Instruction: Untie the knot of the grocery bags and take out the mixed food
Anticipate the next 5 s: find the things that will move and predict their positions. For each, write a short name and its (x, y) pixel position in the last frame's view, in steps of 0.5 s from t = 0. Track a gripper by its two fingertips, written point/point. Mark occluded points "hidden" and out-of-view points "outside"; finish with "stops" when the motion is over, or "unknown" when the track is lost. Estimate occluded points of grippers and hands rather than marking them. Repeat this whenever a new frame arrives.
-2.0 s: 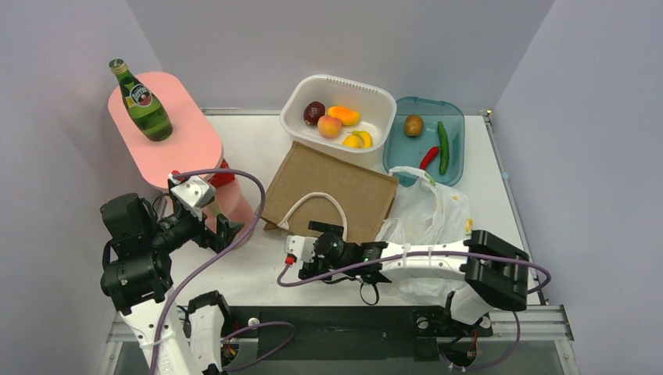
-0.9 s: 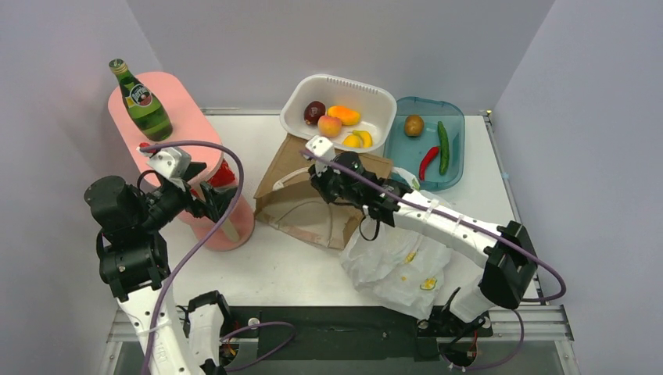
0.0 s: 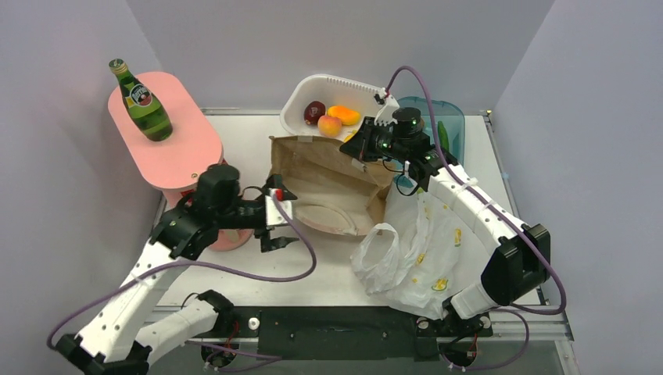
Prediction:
brown burlap tote bag: (330, 186) (331, 186) (327, 179) (322, 180) stops
white plastic grocery bag: (409, 254) (409, 254) (411, 254) (410, 252) (409, 250) (404, 247) (401, 244) (431, 177) (453, 115) (452, 75) (443, 89)
robot's left gripper: (297, 198)/(299, 238) (309, 223)/(309, 226) (297, 204)/(297, 206) (293, 194)/(292, 213) (293, 163)/(296, 186) (306, 159)/(311, 182) (314, 156)/(319, 179) (322, 150)/(329, 175) (403, 123)/(407, 169) (444, 105)/(453, 148) (413, 123)/(429, 159)
robot's right gripper: (341, 148)/(343, 148) (346, 145)/(348, 145) (339, 144)/(341, 144) (335, 137)/(357, 129) (392, 128)/(416, 119) (460, 232)/(484, 222) (438, 242)/(454, 239) (462, 203)/(463, 202) (470, 123)/(471, 123) (447, 112)/(448, 111) (444, 119)/(446, 119)

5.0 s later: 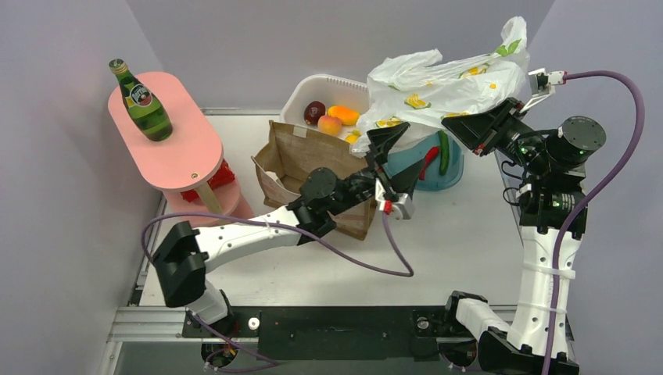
white plastic grocery bag: (442, 90) (439, 107) (438, 98) (432, 96) (417, 110) (420, 111) (405, 128) (400, 138) (380, 156) (372, 157) (385, 158)
robot's left gripper: (410, 125)/(426, 161) (405, 108)/(425, 146) (412, 118)/(415, 124) (406, 105)/(407, 107) (419, 114)/(419, 116) (381, 95)/(388, 119) (377, 120)/(380, 148) (379, 105)/(385, 154) (377, 125)/(372, 167) (366, 125)/(363, 167) (357, 142)/(356, 184)
robot's right gripper: (445, 119)/(446, 119) (441, 121)/(442, 121) (430, 129)/(435, 125) (433, 118)/(466, 92) (385, 142)/(410, 103) (415, 111)/(417, 109) (392, 126)/(394, 124) (381, 142)/(382, 140) (354, 162)/(354, 160) (351, 162)/(352, 161) (370, 151)/(371, 150)

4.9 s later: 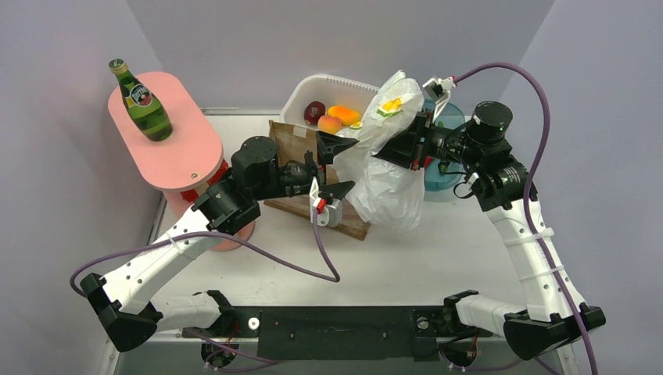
white plastic grocery bag: (385, 157) (385, 161) (360, 152) (328, 146) (319, 169) (321, 184) (320, 182) (318, 180) (316, 179) (315, 186) (312, 188)
robot's left gripper: (357, 141)/(355, 183) (374, 137)/(373, 179) (356, 148)/(357, 151) (307, 135)/(307, 138) (319, 169)/(319, 171) (324, 196)/(323, 198) (325, 178)/(324, 186) (320, 161)/(317, 196) (285, 100)/(303, 141) (260, 89)/(289, 128) (259, 99)/(288, 131)
robot's right gripper: (370, 151)/(371, 150) (355, 172)/(355, 171) (371, 165)/(373, 157) (396, 130)/(411, 122) (370, 148)/(385, 138) (368, 154)/(383, 145) (366, 156)/(380, 147) (357, 161)/(371, 152) (331, 163)/(343, 151) (318, 197)/(326, 184) (320, 207)/(330, 185)

